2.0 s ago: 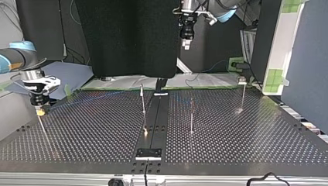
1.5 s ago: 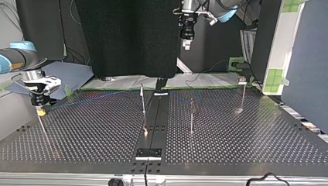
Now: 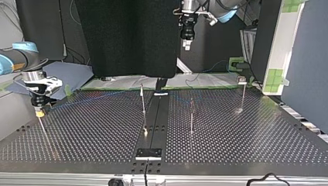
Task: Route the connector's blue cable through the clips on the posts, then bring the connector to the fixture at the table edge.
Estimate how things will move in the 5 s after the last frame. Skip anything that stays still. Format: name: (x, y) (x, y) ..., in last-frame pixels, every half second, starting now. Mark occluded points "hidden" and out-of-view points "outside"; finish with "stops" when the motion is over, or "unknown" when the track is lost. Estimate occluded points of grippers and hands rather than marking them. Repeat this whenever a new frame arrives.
robot's right gripper: (44, 111) (42, 111) (39, 111) (35, 110) (30, 107) (23, 103) (21, 101) (35, 98) (59, 96) (79, 99) (101, 96)

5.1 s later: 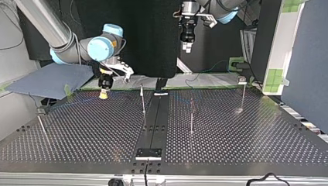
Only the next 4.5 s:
robot's left gripper: (186, 50) (189, 51) (199, 51) (205, 51) (201, 53) stops
robot's right gripper: (105, 93) (121, 79) (137, 65) (137, 60) (142, 60) stops

